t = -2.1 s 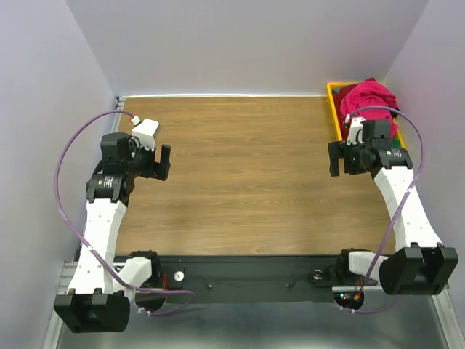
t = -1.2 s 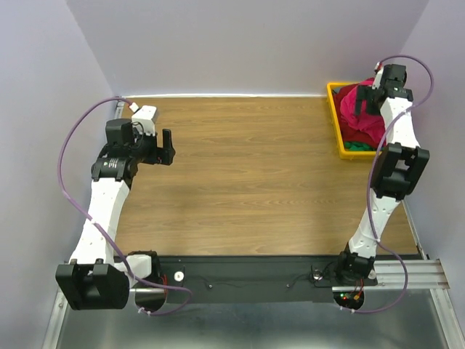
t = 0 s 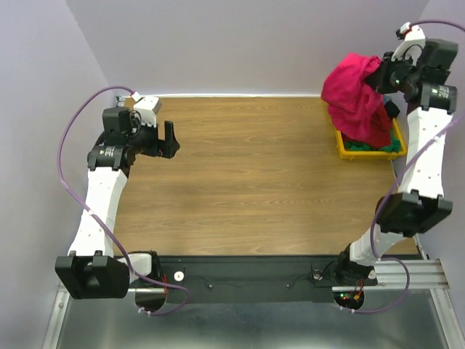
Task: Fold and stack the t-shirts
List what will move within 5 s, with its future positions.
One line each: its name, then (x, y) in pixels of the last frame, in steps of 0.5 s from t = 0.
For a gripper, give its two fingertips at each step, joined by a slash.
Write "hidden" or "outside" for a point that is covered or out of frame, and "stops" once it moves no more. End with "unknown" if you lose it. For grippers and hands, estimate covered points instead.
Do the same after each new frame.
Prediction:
bright pink t-shirt: (352, 95) (278, 150) (254, 179) (254, 179) (254, 178) (249, 172) (243, 163) (242, 155) (241, 163) (237, 155) (232, 149)
robot's left gripper: (156, 140)/(179, 145) (155, 126)/(177, 133) (174, 154)/(191, 165) (225, 186)/(235, 200) (234, 200)/(234, 200) (189, 159)/(189, 159) (166, 141)/(166, 141) (135, 93)/(135, 93) (142, 141)/(142, 141) (138, 141)/(138, 141) (139, 145)/(139, 145)
robot's right gripper: (367, 78)/(367, 78) (280, 127)/(281, 127) (266, 166)/(282, 157) (280, 177)/(294, 174) (288, 173)/(288, 173) (309, 160)/(309, 160) (312, 161)/(312, 161) (339, 108)/(339, 108) (329, 134)/(329, 134) (306, 96)/(308, 96) (288, 136)/(303, 128)

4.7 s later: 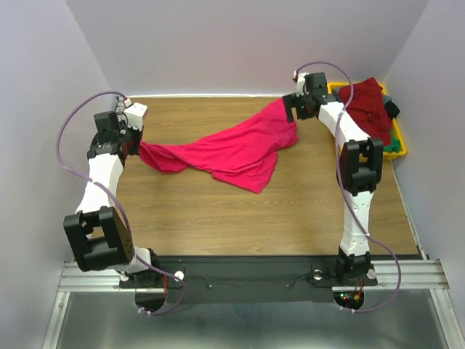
bright pink t-shirt: (232, 150) (232, 149) (232, 148) (225, 143) (222, 132) (225, 118) (224, 101) (231, 110) (235, 127) (240, 152) (245, 177)
robot's left gripper: (137, 142)/(137, 142) (140, 145)/(140, 145) (142, 148)/(142, 148) (140, 140)/(140, 140) (142, 126)/(142, 126) (140, 125)/(140, 125) (128, 53)/(128, 53) (115, 35)/(115, 35) (156, 161)/(156, 161) (155, 203)/(155, 204) (156, 192)/(158, 206)
robot's right gripper: (291, 118)/(310, 113) (259, 165)/(269, 155) (250, 193)/(257, 182) (269, 172)/(269, 172) (309, 92)/(309, 92) (323, 83)/(323, 83) (316, 42)/(316, 42) (347, 6)/(347, 6) (314, 145)/(314, 145) (311, 195)/(311, 194) (308, 205)/(315, 194)

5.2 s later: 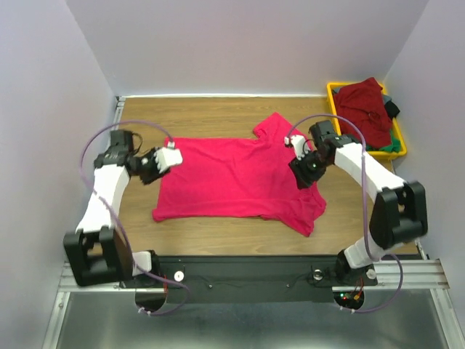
bright pink t-shirt: (245, 177) (244, 170) (243, 157) (243, 156) (243, 156) (243, 156) (243, 156) (243, 156) (242, 155) stops
robot's left gripper: (161, 169)/(163, 176) (173, 167)/(173, 168) (167, 141)/(171, 144) (180, 147)/(185, 153) (178, 159)/(184, 165) (178, 159)/(184, 165) (178, 161)/(184, 167) (178, 163)/(184, 169) (180, 166)/(185, 172) (172, 166)/(177, 171) (202, 157)/(205, 162)
robot's right gripper: (299, 187)/(306, 181) (291, 163)/(296, 160) (287, 147)/(300, 139) (302, 204)/(309, 196) (305, 218)/(310, 210) (304, 188)/(304, 188) (301, 206)/(305, 198) (306, 207)/(306, 207) (295, 178)/(295, 178) (294, 158)/(298, 153) (297, 155)/(307, 146)

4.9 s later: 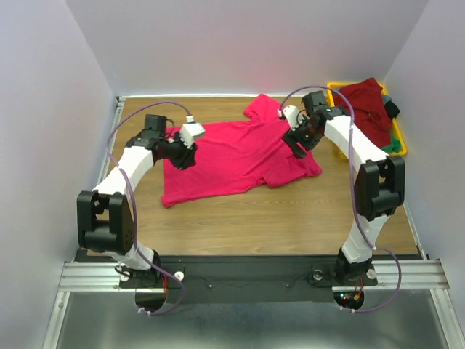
robot's left gripper: (192, 158)/(196, 163) (255, 181)/(258, 185) (267, 191)/(272, 194) (269, 188)/(274, 190) stops
robot's right gripper: (297, 157)/(307, 145) (300, 174)/(307, 172) (298, 174)/(305, 173) (298, 173)/(302, 173) (301, 171)/(305, 170) (304, 172)/(309, 171) (302, 173)/(304, 173) (304, 174)/(304, 174) (304, 173)/(307, 173) (305, 173)/(305, 173) (316, 179)/(316, 179)

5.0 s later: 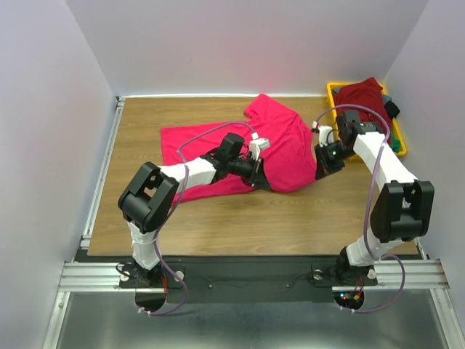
bright pink t-shirt: (240, 153) (240, 154) (240, 154) (240, 153) (240, 153) (240, 153) (239, 154) (242, 161) (245, 170) (247, 171) (247, 167)
robot's left gripper: (271, 188)/(271, 188) (268, 200)/(269, 202) (267, 186)/(269, 192) (279, 181)/(281, 189) (283, 185)/(284, 192) (281, 182)/(281, 182) (289, 179)/(289, 179) (280, 210)/(280, 210) (279, 235)/(278, 238) (239, 185)/(240, 191) (191, 174)/(194, 176)
robot's right gripper: (316, 179)/(316, 179) (316, 192)/(316, 192) (293, 162)/(293, 162) (289, 156)/(289, 156) (289, 155)/(289, 155) (289, 155)/(289, 155) (299, 155)/(299, 155) (318, 196)/(318, 196) (330, 229)/(330, 229) (309, 179)/(313, 177) (302, 162)/(306, 161)

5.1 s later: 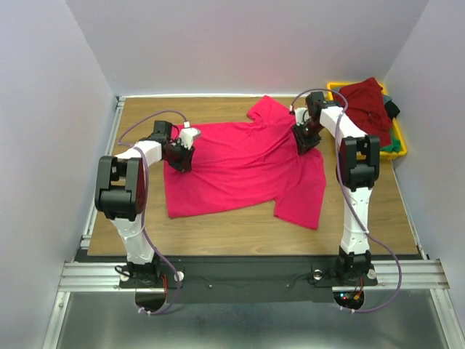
bright pink t-shirt: (247, 166) (244, 173) (240, 180) (240, 181) (241, 176) (243, 166) (243, 166) (243, 166) (243, 166) (244, 168) (246, 176)
robot's left gripper: (188, 167)/(190, 169) (177, 154)/(180, 156) (173, 182)/(175, 184) (173, 136)/(177, 139) (173, 143)/(177, 144) (173, 126)/(178, 127) (170, 106)/(178, 109) (171, 152)/(174, 156) (168, 188)/(169, 190) (167, 205)/(167, 206) (167, 213)/(167, 216)
robot's right gripper: (300, 154)/(304, 152) (305, 175)/(309, 173) (310, 200)/(314, 197) (299, 147)/(303, 145) (301, 136)/(304, 135) (300, 122)/(311, 118) (295, 113)/(315, 107) (306, 135)/(316, 128) (298, 209)/(302, 203) (301, 233)/(304, 227) (292, 240)/(294, 231)

